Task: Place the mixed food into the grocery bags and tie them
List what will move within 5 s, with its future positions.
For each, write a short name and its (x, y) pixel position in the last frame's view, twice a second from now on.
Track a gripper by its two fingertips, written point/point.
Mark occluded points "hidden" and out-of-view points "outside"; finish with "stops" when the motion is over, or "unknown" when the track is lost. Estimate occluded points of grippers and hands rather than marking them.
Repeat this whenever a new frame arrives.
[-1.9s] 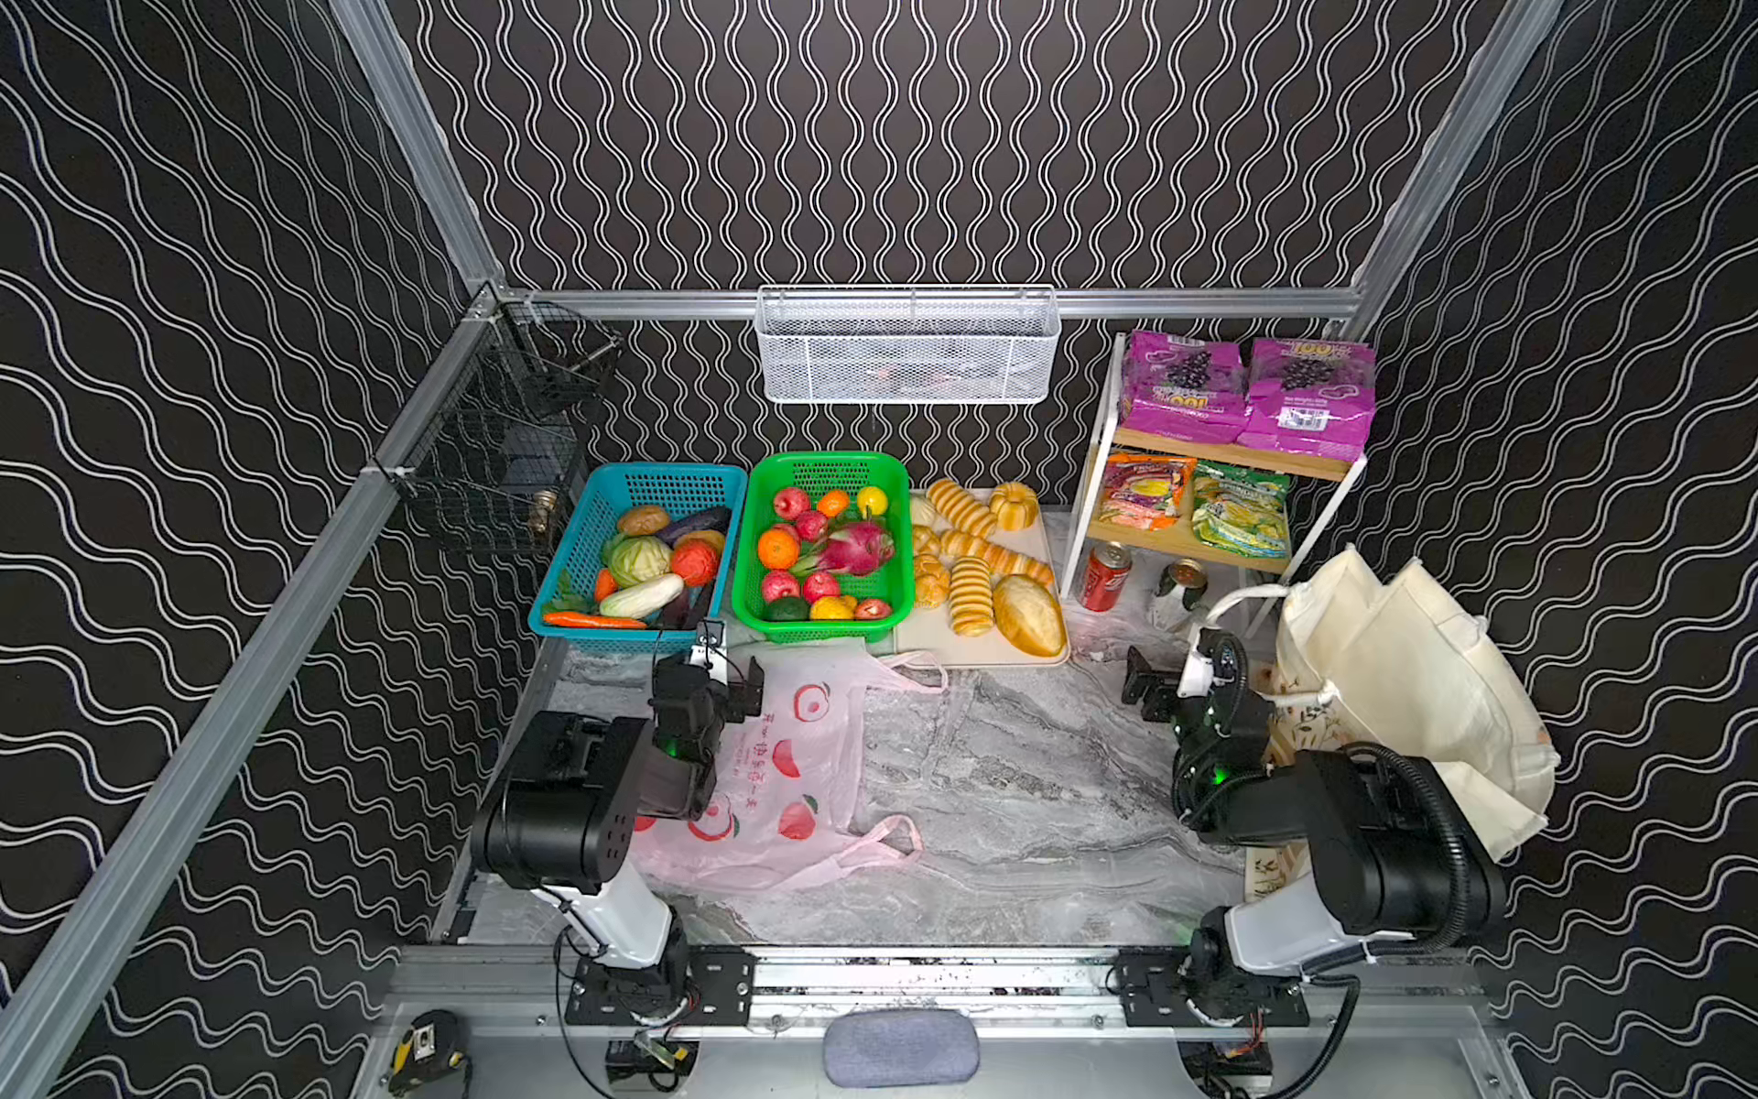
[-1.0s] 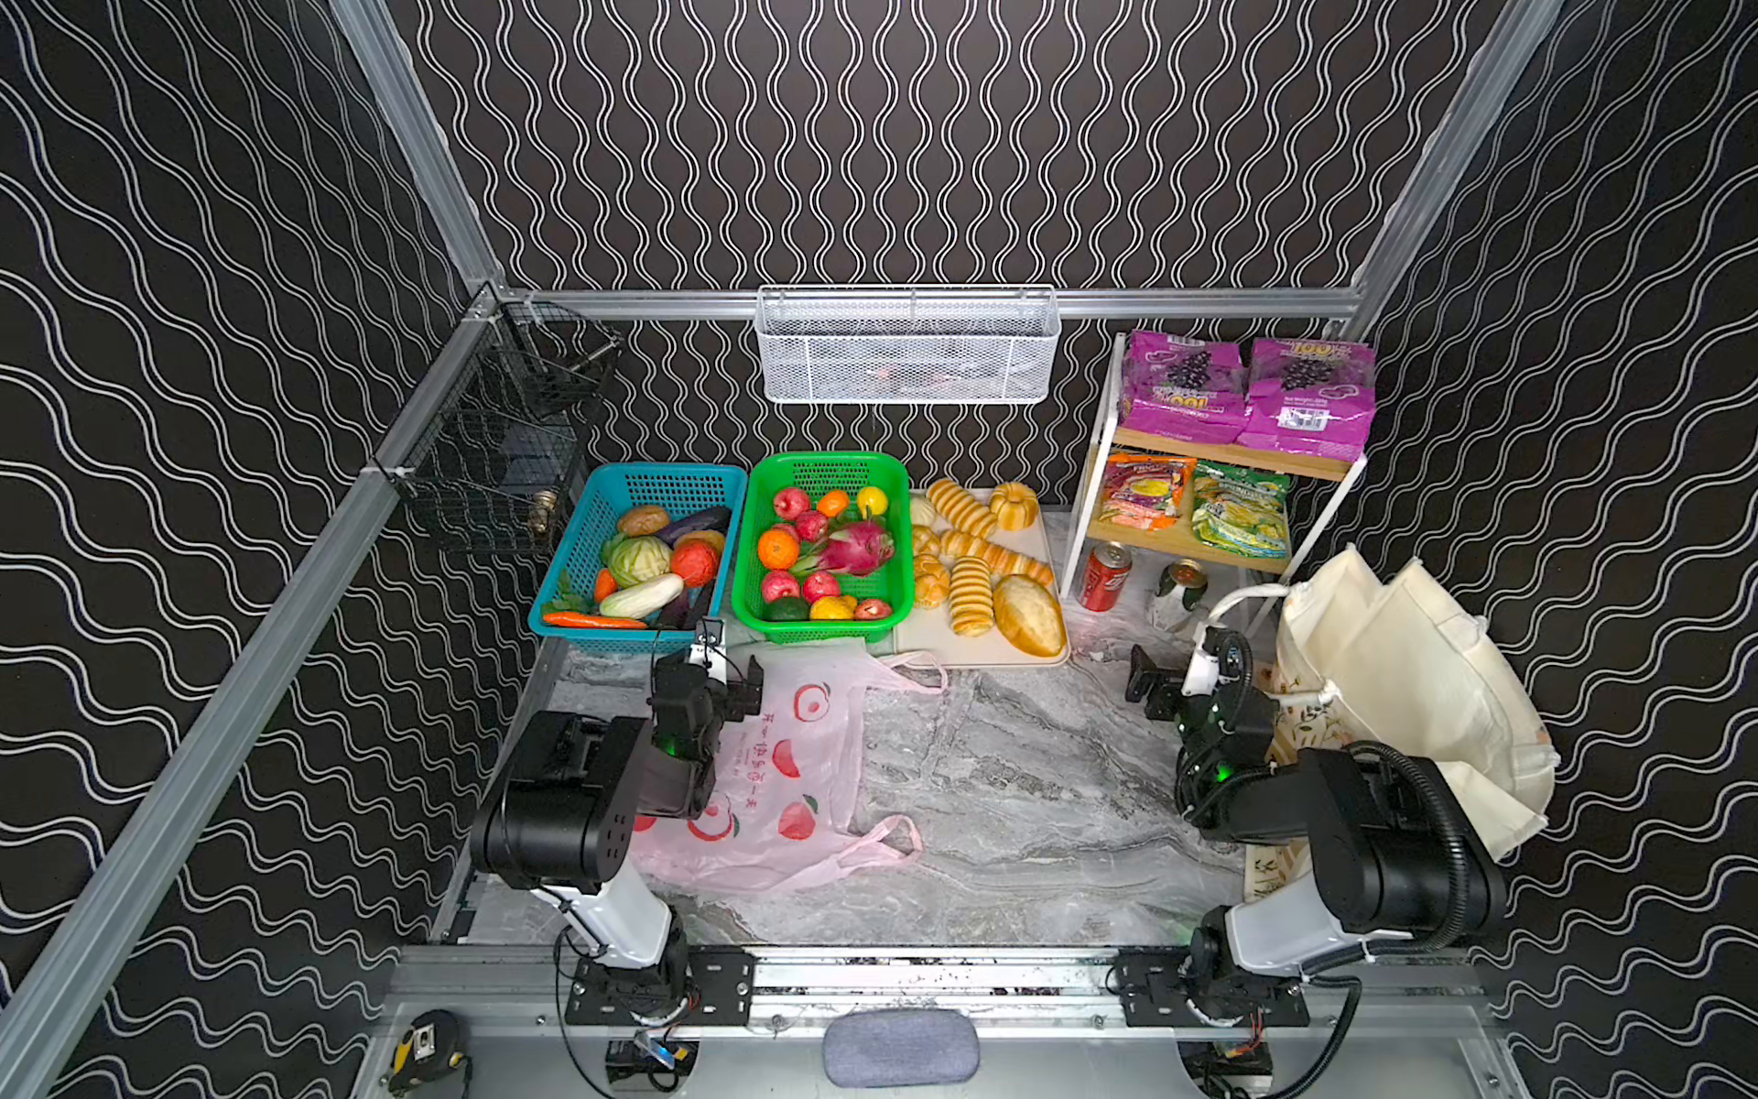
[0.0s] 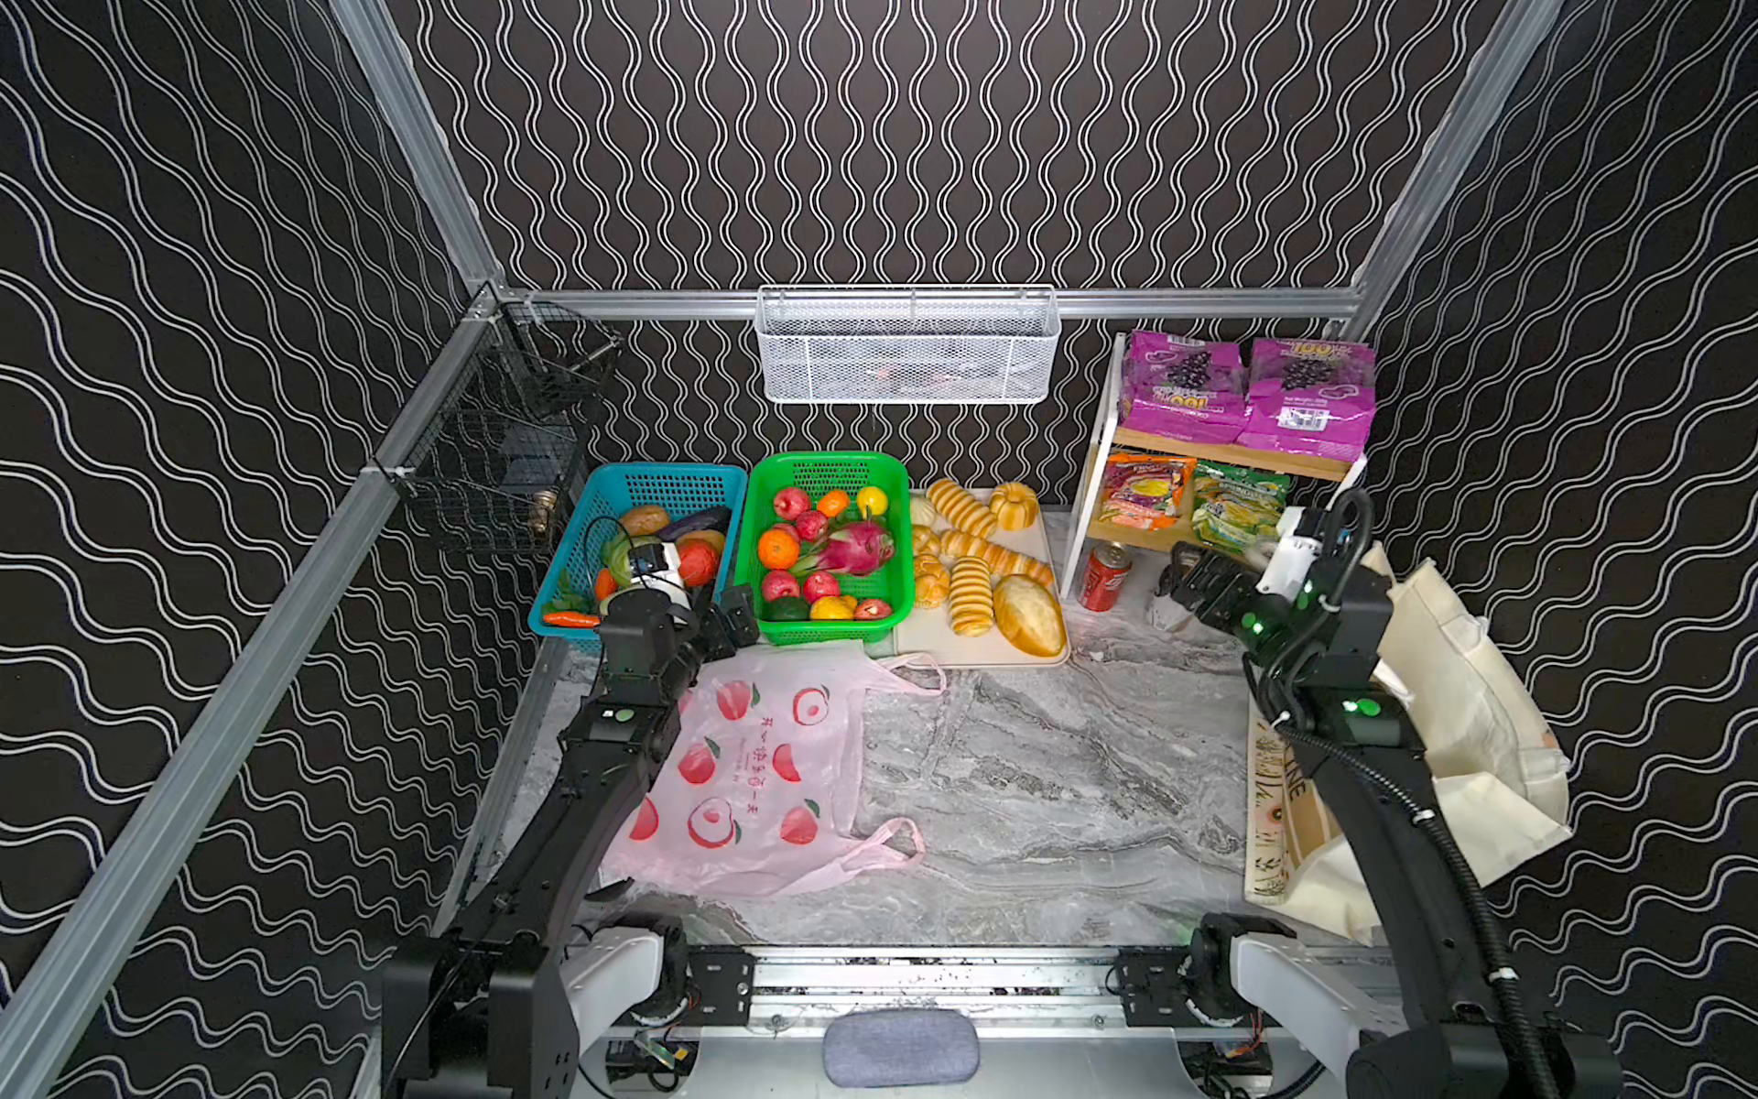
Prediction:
cream floral tote bag: (1404, 753) (1399, 764) (1393, 775) (1387, 786) (1353, 786) (1343, 785) (1352, 781) (1357, 785) (1364, 788) (1287, 768) (1082, 733)
pink peach-print plastic bag: (753, 772) (753, 772) (735, 776) (714, 780) stops
robot's left gripper: (682, 604)/(746, 587) (875, 644)/(923, 650) (847, 745)/(904, 747) (739, 757)/(800, 739) (775, 694)/(831, 682) (858, 653)/(905, 654) (979, 628)/(1018, 641) (971, 627)/(1013, 638) (954, 634)/(1001, 649) (935, 630)/(986, 648) (869, 604)/(932, 612)
robot's right gripper: (1176, 549)/(1238, 572) (1315, 561)/(1397, 618) (1324, 629)/(1406, 686) (1397, 582)/(1504, 645) (1111, 589)/(1164, 610) (1070, 670)/(1144, 683) (1058, 712)/(1098, 711) (1151, 606)/(1234, 619) (1241, 671)/(1328, 688) (1220, 655)/(1220, 655) (1072, 647)/(1072, 647)

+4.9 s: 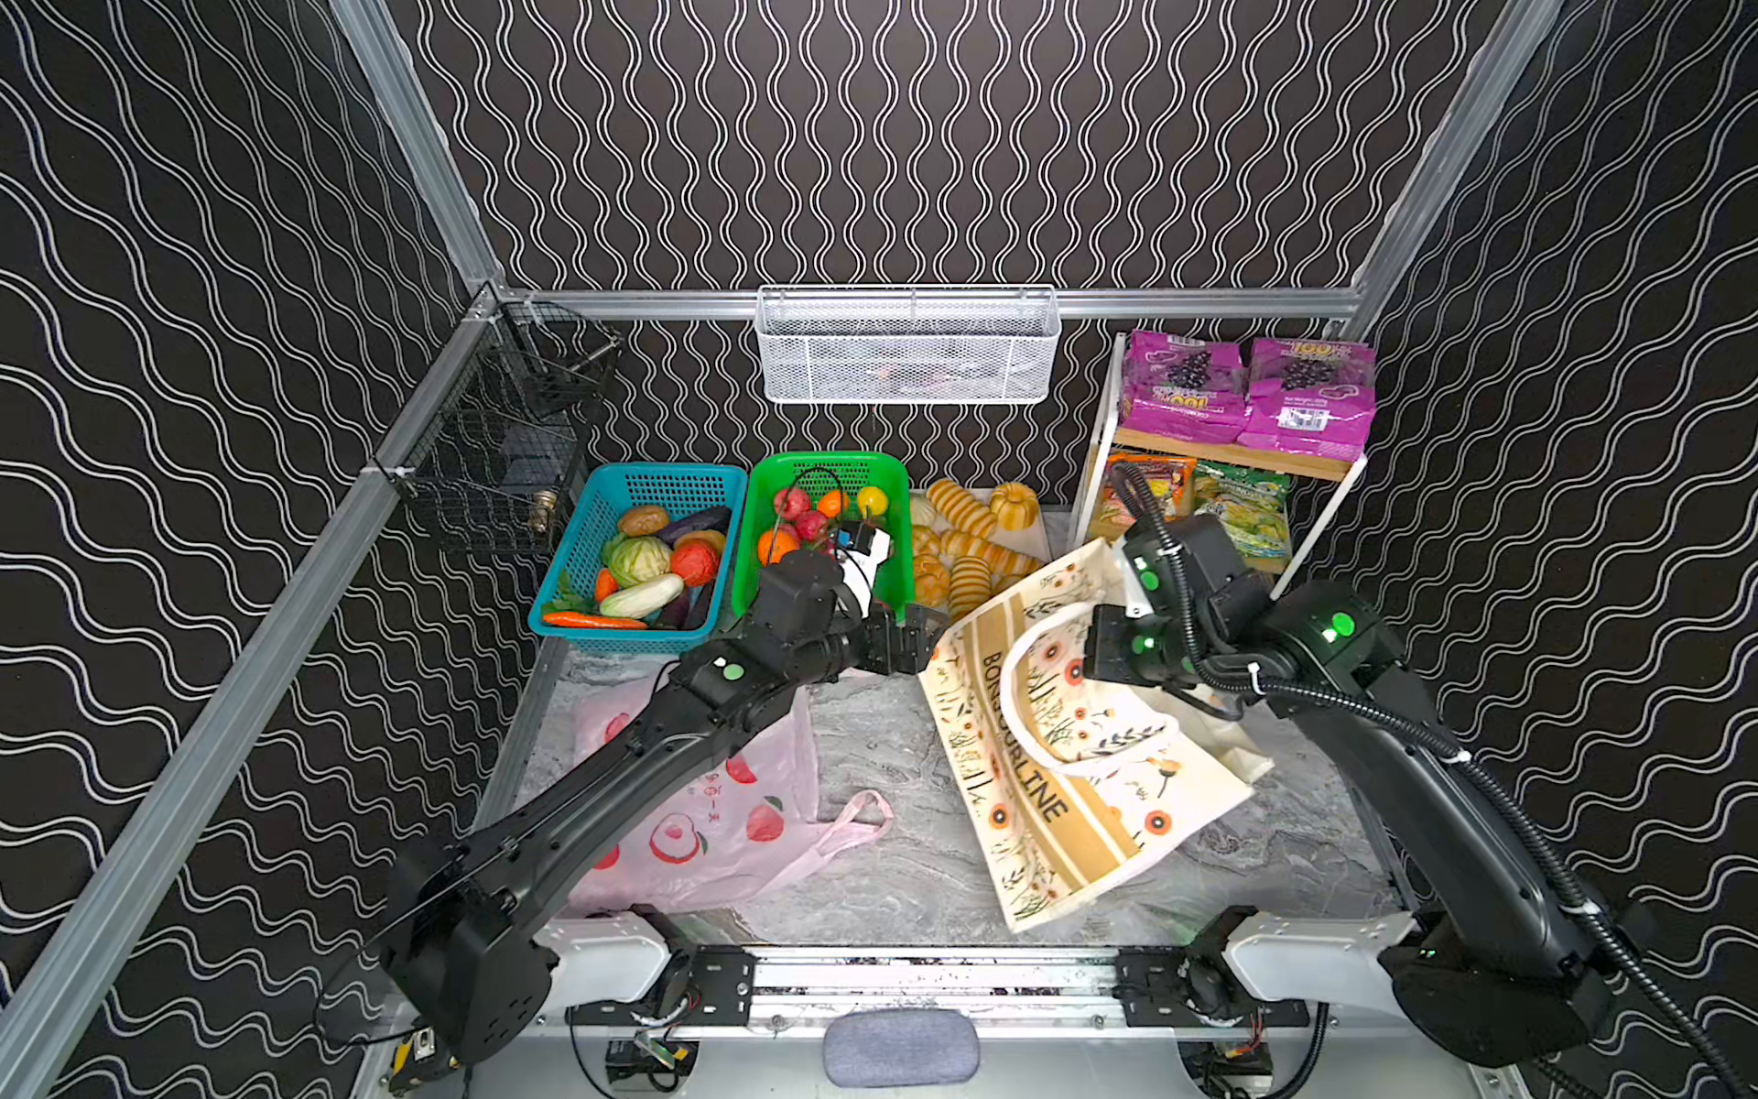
cream floral tote bag: (1085, 731) (1072, 741) (1059, 751) (1117, 761) (1125, 761) (1131, 759) (1125, 747) (1120, 735) (1067, 748) (1008, 756) (1071, 737)
robot's left gripper: (884, 609)/(945, 620) (821, 612)/(889, 614) (822, 623)/(889, 626) (842, 645)/(907, 643) (983, 697)/(1048, 711) (992, 748)/(1003, 751) (966, 752)/(968, 752) (949, 723)/(981, 723) (882, 650)/(943, 654) (845, 657)/(902, 658) (874, 668)/(914, 669)
robot's right gripper: (1093, 645)/(1093, 645) (940, 614)/(987, 623) (983, 549)/(1038, 554) (1137, 677)/(1207, 707) (1232, 668)/(1266, 728) (1187, 692)/(1207, 735) (1147, 692)/(1161, 722) (1165, 671)/(1165, 671) (1125, 587)/(1125, 587) (993, 635)/(993, 635) (1100, 596)/(1100, 596)

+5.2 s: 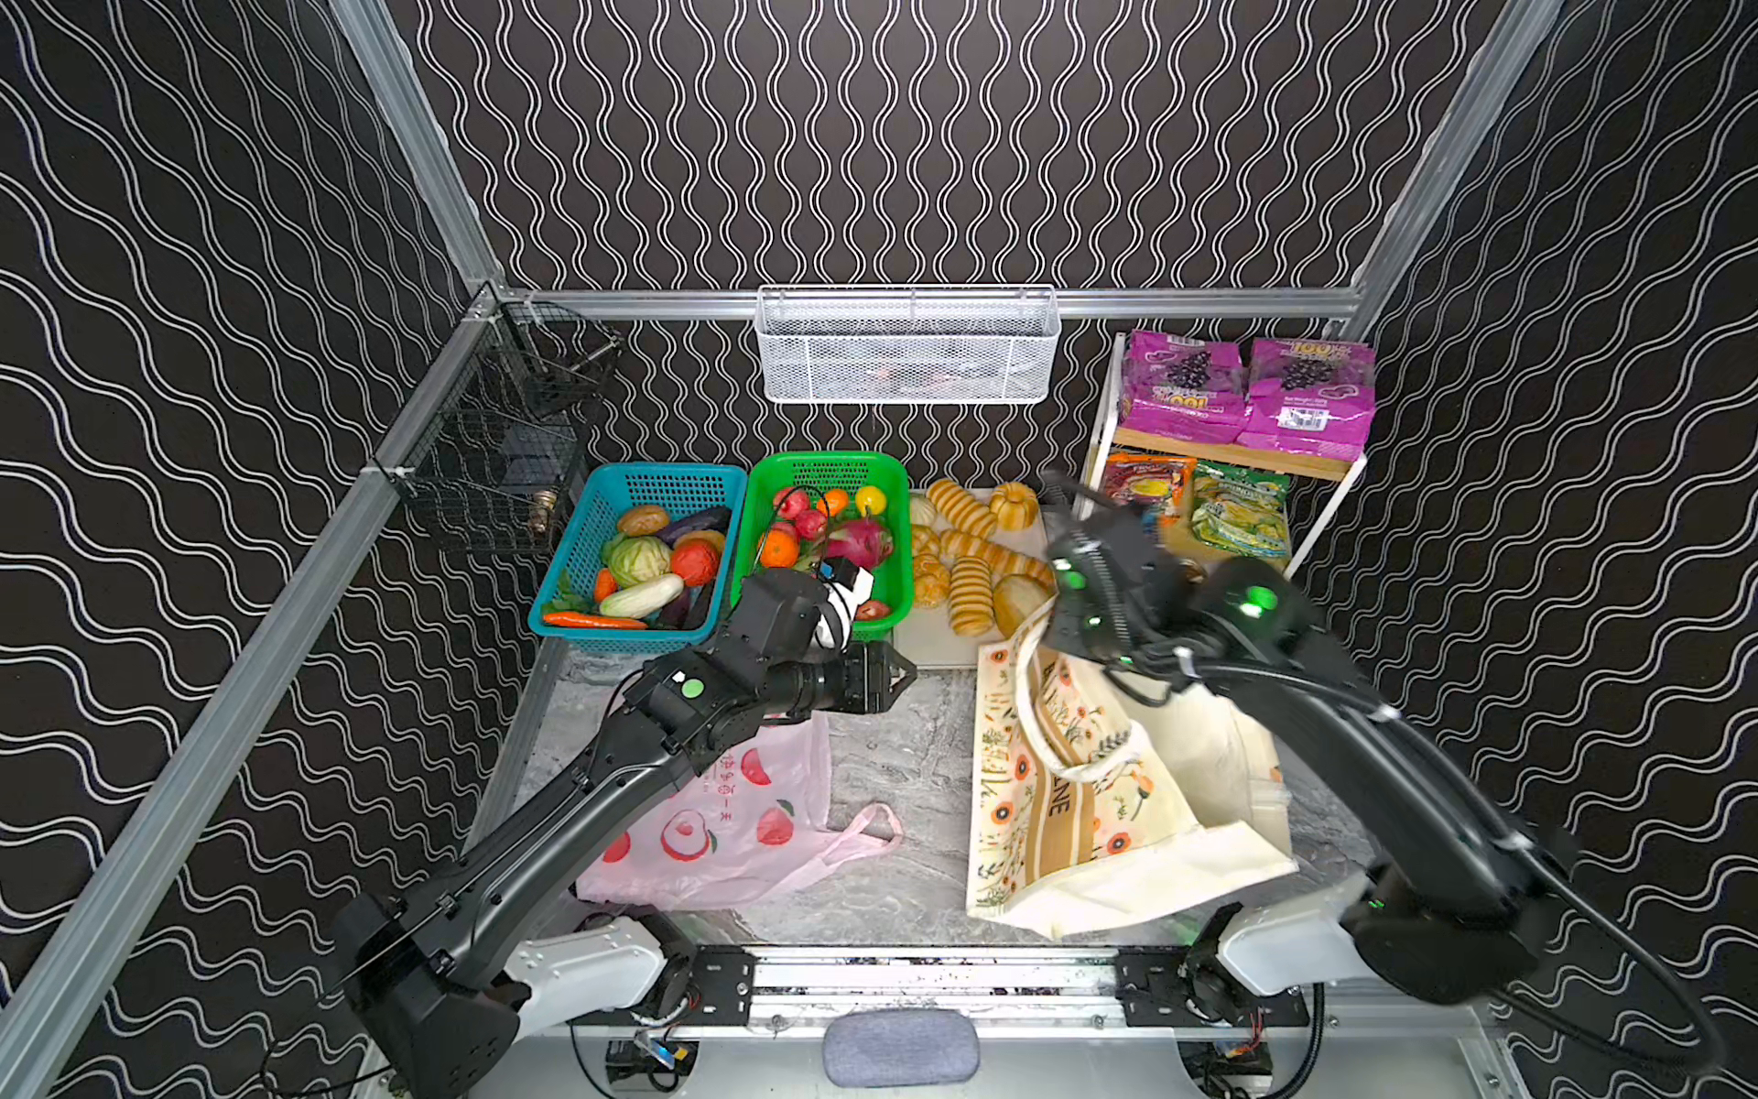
cream floral tote bag: (1115, 769) (1038, 774) (1029, 775) (1020, 767) (1006, 756) (990, 746) (996, 721) (990, 708) (989, 716) (989, 720) (972, 731)
robot's left gripper: (881, 670)/(914, 671) (838, 676)/(886, 676) (894, 684)/(936, 683) (932, 681)/(957, 682) (929, 693)/(930, 693) (906, 680)/(906, 680) (891, 667)/(891, 667) (874, 691)/(874, 691) (848, 695)/(904, 694) (874, 646)/(911, 649) (870, 673)/(871, 674)
robot's right gripper: (1078, 618)/(1078, 618) (913, 633)/(931, 638) (906, 624)/(936, 633) (905, 619)/(932, 629) (935, 591)/(965, 602) (1088, 631)/(1137, 656) (1092, 661)/(1094, 661) (1082, 608)/(1082, 608) (1041, 625)/(1048, 624) (1091, 578)/(1150, 580) (1148, 624)/(1197, 643)

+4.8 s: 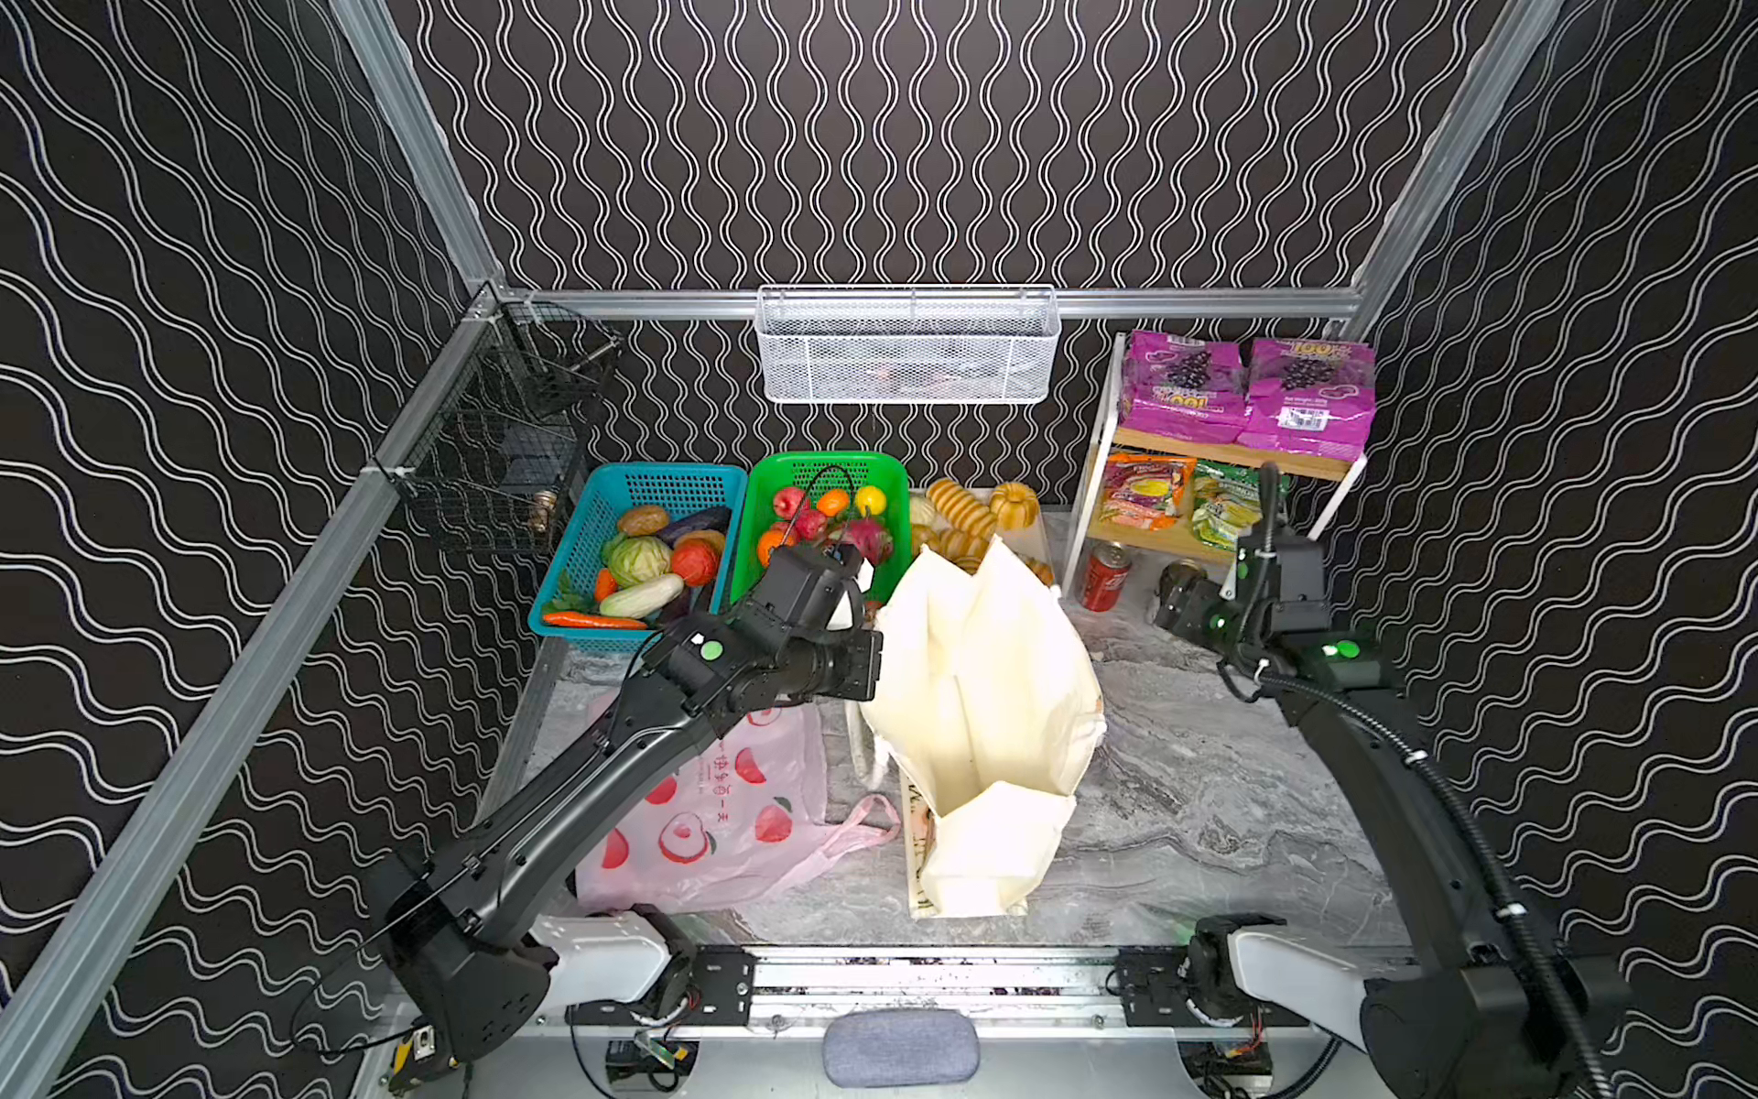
cream floral tote bag: (983, 725) (959, 737) (945, 745) stops
robot's left gripper: (877, 661)/(880, 662) (860, 676)/(861, 676) (846, 660)/(851, 660) (840, 650)/(844, 650) (832, 647)/(835, 647) stops
robot's right gripper: (1163, 592)/(1221, 613) (1120, 595)/(1171, 605) (1093, 559)/(1146, 564) (1087, 548)/(1138, 564) (1092, 551)/(1144, 569) (1090, 534)/(1139, 548) (1096, 534)/(1133, 544) (1098, 537)/(1131, 547) stops

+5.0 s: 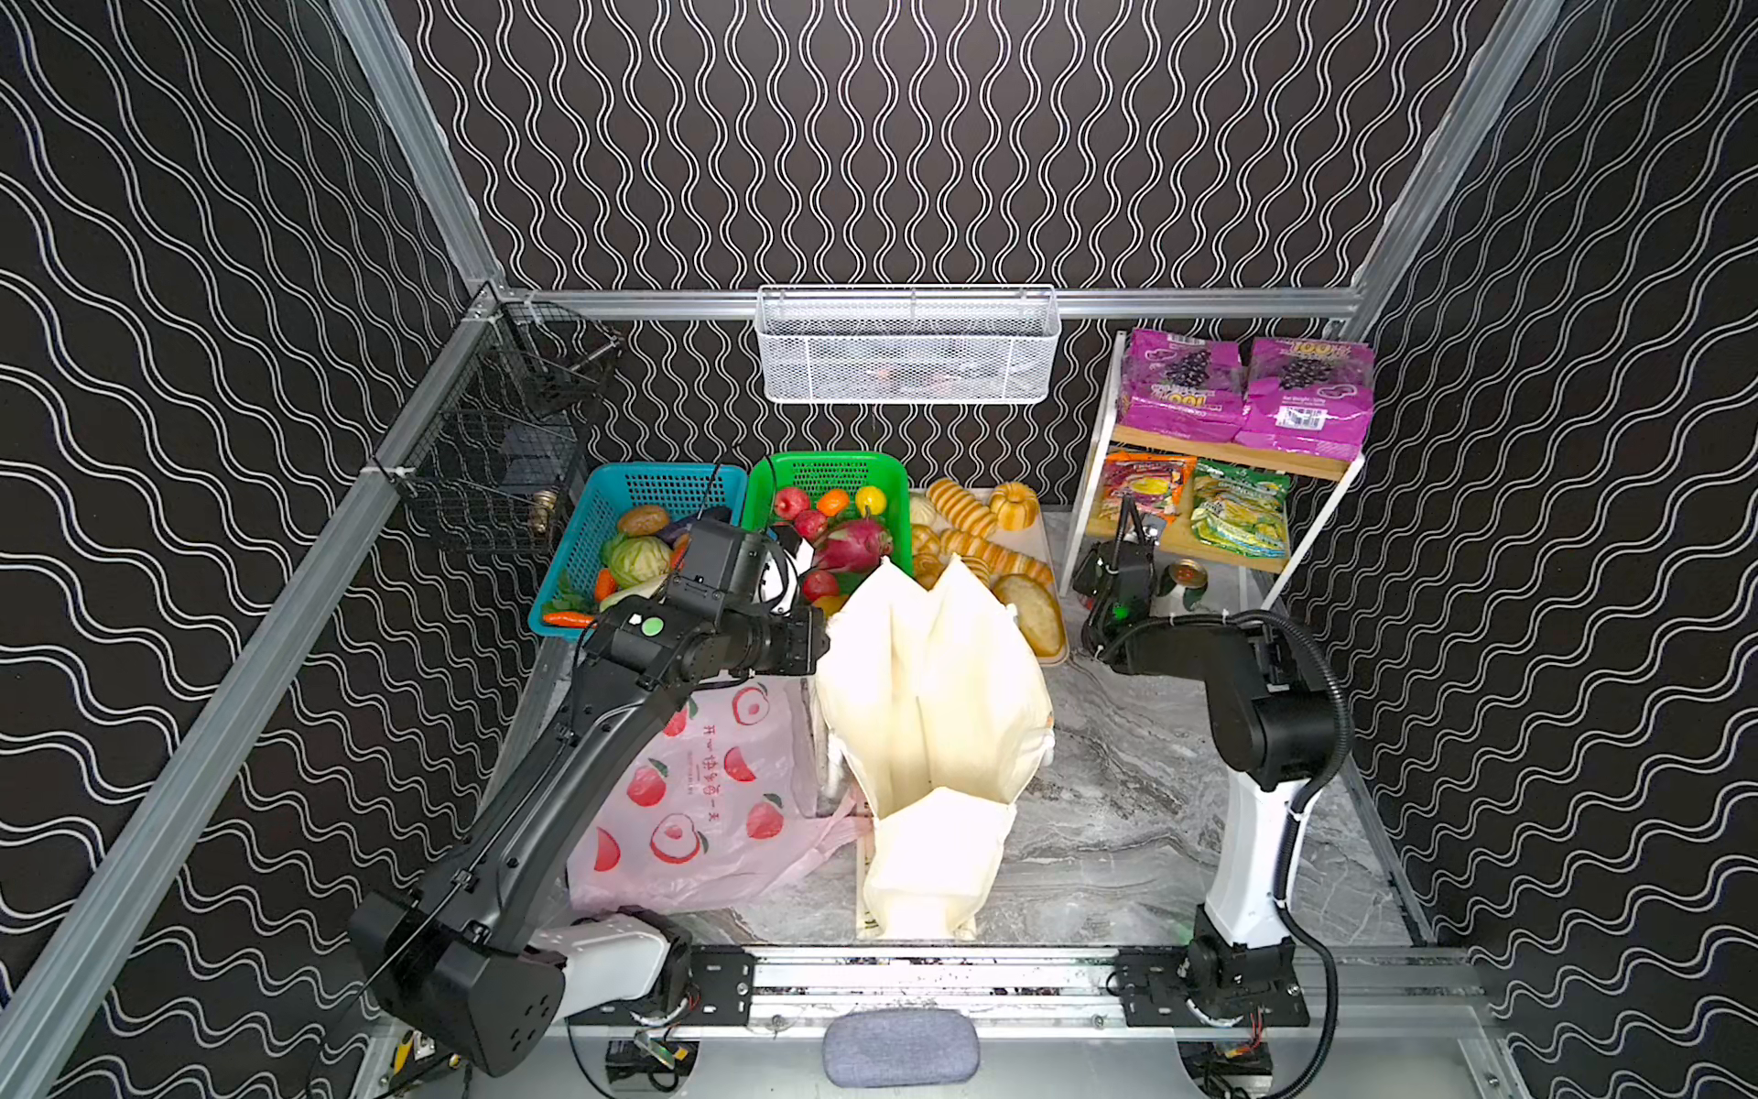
red soda can: hidden (1099, 618) (1104, 651) (1104, 649) (1104, 647) (1104, 646) (1103, 646) (1102, 647) (1102, 607) (996, 602) (939, 677)
robot's right gripper: (1098, 546)/(1132, 560) (1095, 572)/(1132, 587) (1097, 597)/(1143, 615) (1087, 583)/(1142, 602) (1094, 613)/(1142, 629) (1087, 622)/(1135, 637) (1089, 620)/(1134, 632) (1090, 623)/(1129, 633) (1100, 589)/(1142, 597) (1002, 559)/(1043, 546) (921, 667)/(961, 644)

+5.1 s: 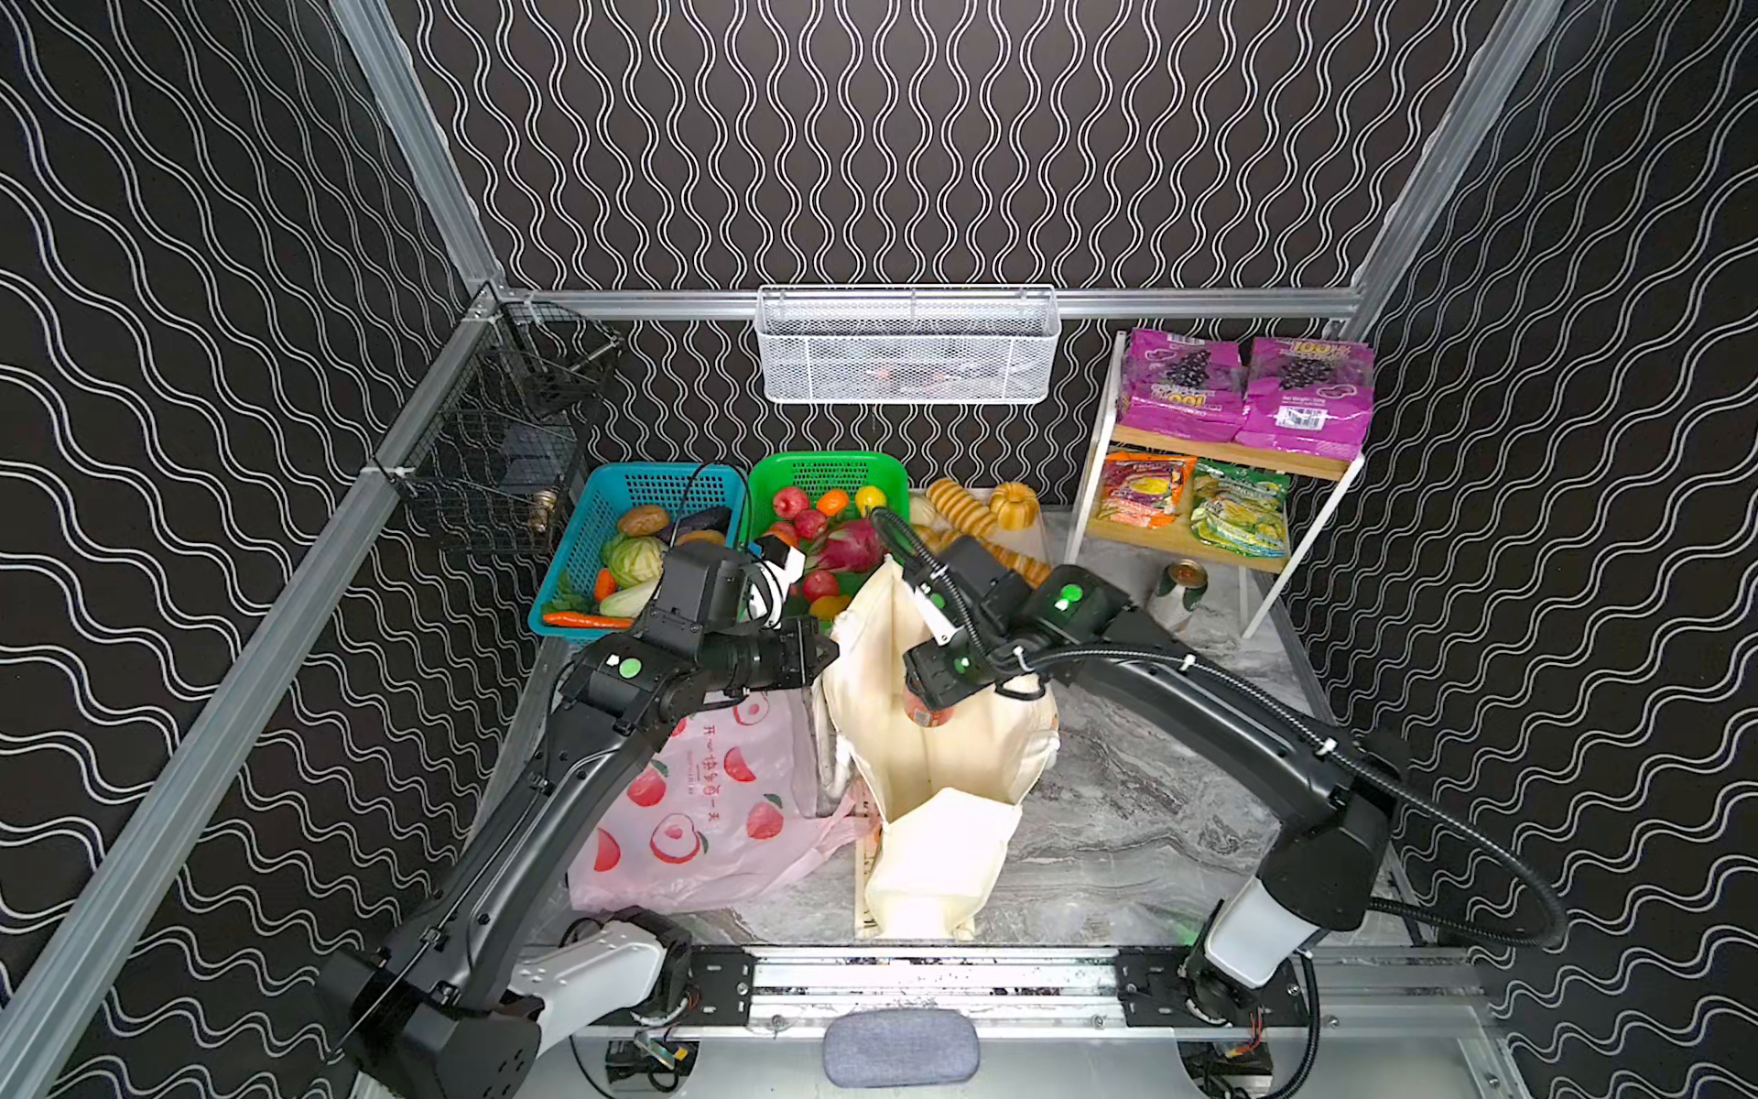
cream floral tote bag: (939, 742) (937, 742) (909, 738) (889, 736) stops
red soda can: (931, 695) (918, 717) (900, 709) stops
robot's left gripper: (837, 649)/(837, 649) (833, 646)/(833, 646) (829, 647)/(829, 647) (810, 655)/(850, 649) (796, 650)/(841, 647) (756, 650)/(816, 646) (783, 669)/(831, 667) (798, 674)/(829, 673) stops
robot's right gripper: (915, 681)/(954, 658) (893, 707)/(932, 685) (881, 703)/(920, 688) (865, 692)/(903, 678) (857, 680)/(909, 660) (926, 576)/(985, 567) (1174, 556)/(1202, 582) (1172, 495)/(1183, 522) (1155, 497)/(1166, 523) (1152, 508)/(1155, 518) (1167, 503)/(1167, 503)

